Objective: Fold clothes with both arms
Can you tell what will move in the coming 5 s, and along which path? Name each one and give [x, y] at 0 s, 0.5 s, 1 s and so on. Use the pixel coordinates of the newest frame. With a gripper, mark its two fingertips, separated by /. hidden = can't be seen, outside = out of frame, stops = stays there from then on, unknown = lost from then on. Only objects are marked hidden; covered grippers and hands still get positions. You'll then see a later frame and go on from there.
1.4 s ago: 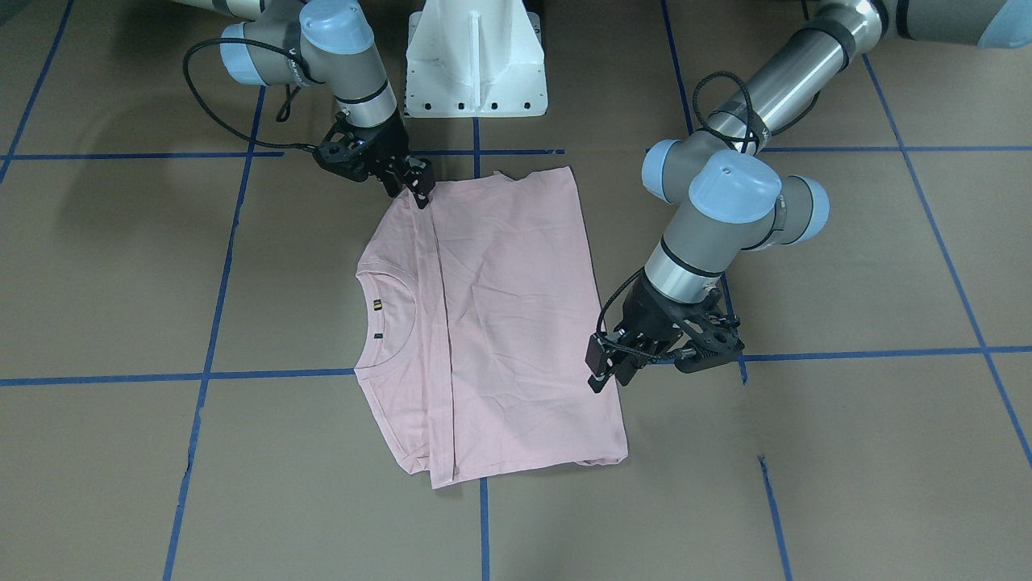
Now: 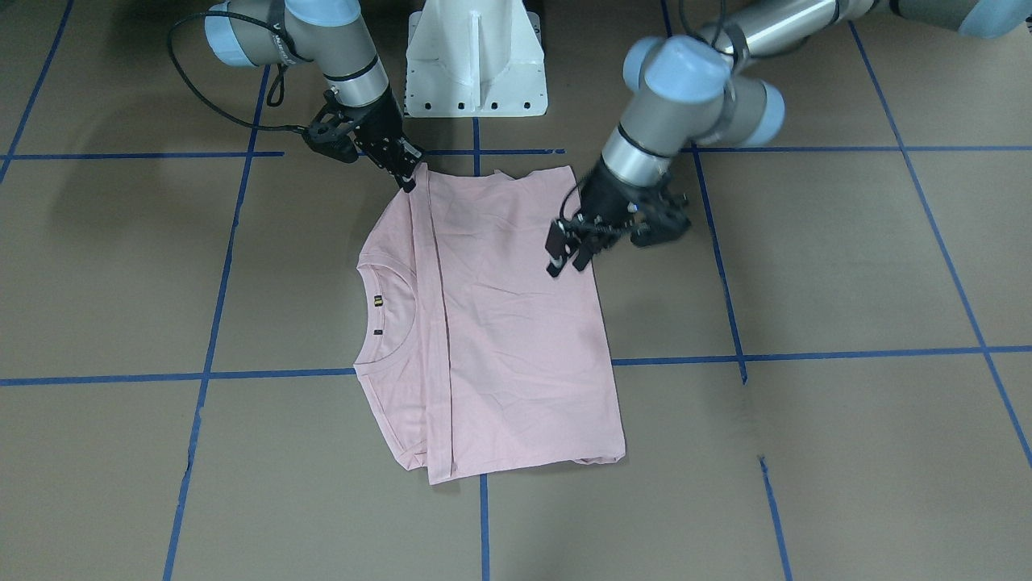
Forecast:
pink t-shirt: [492, 326] [490, 324] [488, 321] [486, 313] [480, 288] [475, 263] [473, 267] [474, 302] [472, 318] stops
robot's left gripper: [576, 278]/[552, 283] [569, 191]/[548, 199] [577, 179]/[556, 188] [577, 174]/[557, 184] [565, 175]/[564, 176] [547, 125]/[547, 125] [552, 120]/[552, 120] [580, 253]/[579, 253] [593, 318]/[593, 318] [623, 396]/[612, 399] [645, 404]/[622, 409]
robot's right gripper: [410, 192]/[409, 192] [410, 186]/[409, 186] [410, 185]/[409, 185] [411, 184]/[410, 184] [412, 182]/[410, 182] [399, 143]/[398, 143] [392, 148]/[391, 148] [402, 284]/[400, 284] [403, 346]/[401, 345] [415, 429]/[394, 411] [367, 473]/[321, 437]

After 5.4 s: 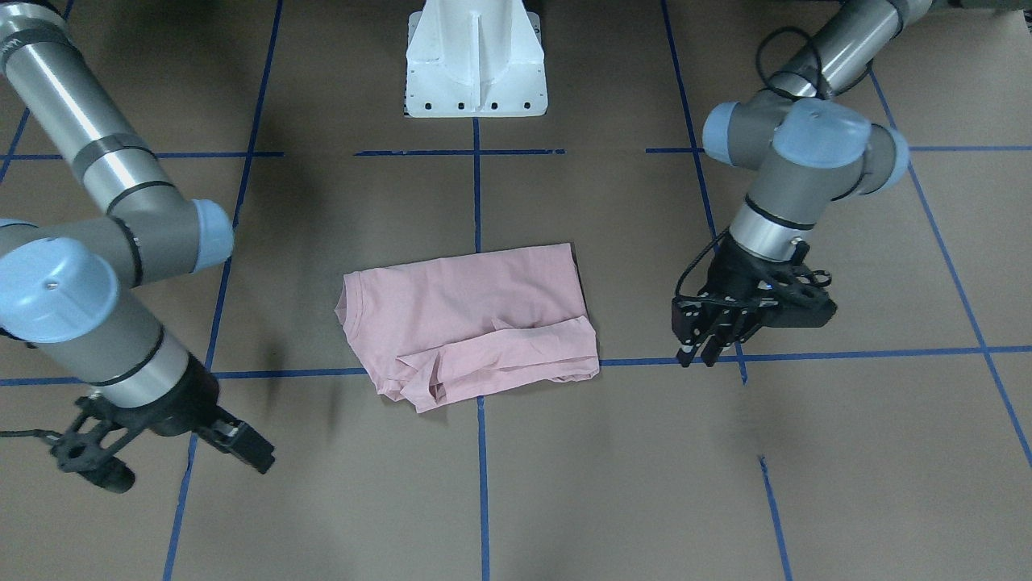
robot's left gripper: [704, 366]/[681, 367] [922, 349]/[892, 341] outside outside outside outside outside outside outside stops
robot's right gripper: [271, 470]/[220, 442] [16, 463]/outside outside outside outside outside outside outside outside stops

